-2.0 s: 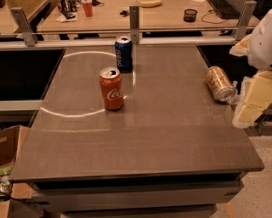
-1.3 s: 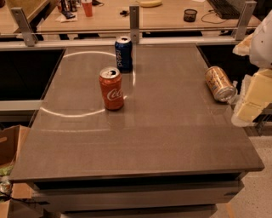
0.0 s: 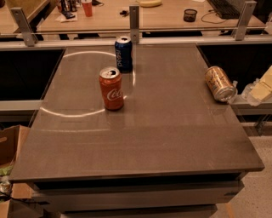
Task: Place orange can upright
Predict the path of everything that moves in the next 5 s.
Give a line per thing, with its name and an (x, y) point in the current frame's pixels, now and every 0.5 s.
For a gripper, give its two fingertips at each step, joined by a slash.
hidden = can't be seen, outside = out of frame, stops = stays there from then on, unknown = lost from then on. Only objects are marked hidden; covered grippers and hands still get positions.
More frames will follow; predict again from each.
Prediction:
robot gripper: (252, 101)/(270, 57) (252, 95)/(270, 57) (249, 91)/(270, 57) (243, 79)/(270, 54) (228, 69)/(270, 52) (208, 65)/(268, 55) (196, 65)/(258, 58) (197, 68)/(257, 61) (200, 69)/(258, 62) (201, 71)/(259, 63) (200, 73)/(257, 66)

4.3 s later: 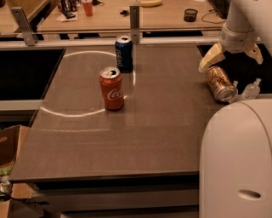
robot gripper: (201, 70)/(260, 62) (200, 73)/(258, 65) (199, 75)/(256, 69) (197, 79)/(254, 73) (196, 86)/(251, 78) (194, 88)/(249, 79) (191, 89)/(247, 80) (190, 87)/(246, 78) (196, 87)/(243, 79) (202, 84)/(239, 77) (207, 82)/(235, 75)

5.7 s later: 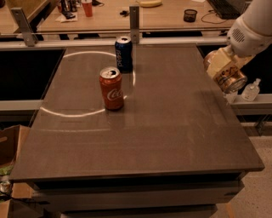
orange can: (225, 72) (229, 64) (228, 61) (223, 61) (223, 61) (214, 65) (203, 71) (195, 77) (188, 84) (187, 93) (186, 103)
robot gripper: (211, 75)/(230, 68) (216, 68)/(232, 60) (217, 64)/(230, 55) (214, 64)/(227, 54) (215, 65)/(227, 54) (206, 68)/(218, 57) (196, 75)/(207, 63) (188, 83)/(199, 70) (180, 91)/(190, 77) (179, 101)/(190, 86) (177, 111)/(189, 95)

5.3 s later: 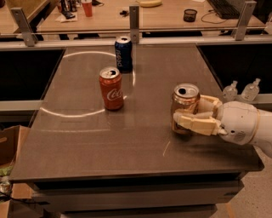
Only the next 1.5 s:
orange can: (185, 109) (184, 115) (183, 118) (182, 120)
robot gripper: (176, 118)/(189, 100) (175, 124)/(187, 106) (174, 127)/(187, 109) (174, 130)/(186, 111)

